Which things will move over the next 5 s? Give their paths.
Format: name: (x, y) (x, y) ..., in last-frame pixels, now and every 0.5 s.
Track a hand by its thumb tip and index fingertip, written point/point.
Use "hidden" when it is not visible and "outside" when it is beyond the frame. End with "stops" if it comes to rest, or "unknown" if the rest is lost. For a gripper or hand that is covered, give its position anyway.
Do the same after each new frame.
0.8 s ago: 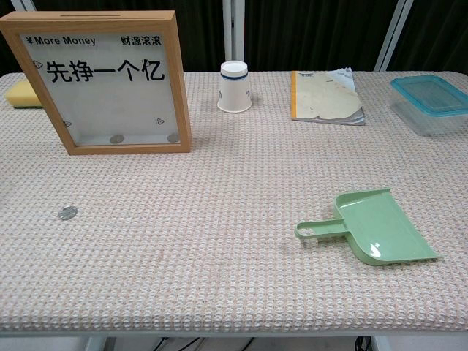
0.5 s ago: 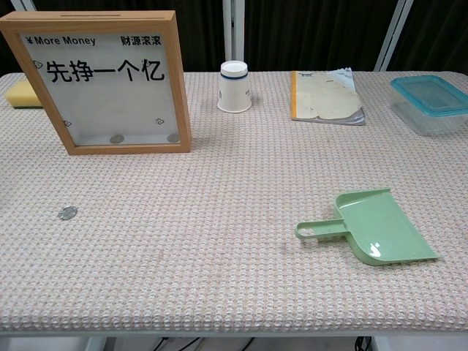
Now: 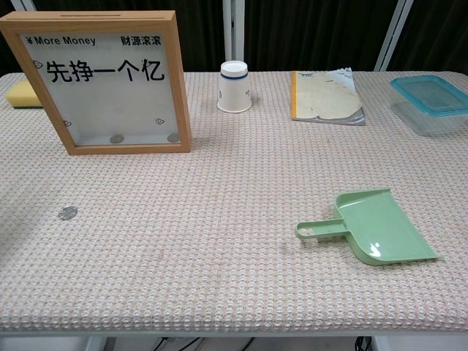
five-fingered robot hand: outside (22, 232)/(61, 148) (45, 235)/(67, 191) (53, 230)/(67, 203) (56, 228)/(69, 207) (59, 225)/(73, 209) (64, 219)/(72, 207) (67, 214)/(68, 205) (68, 212)/(64, 204) (66, 210)/(62, 205) outside

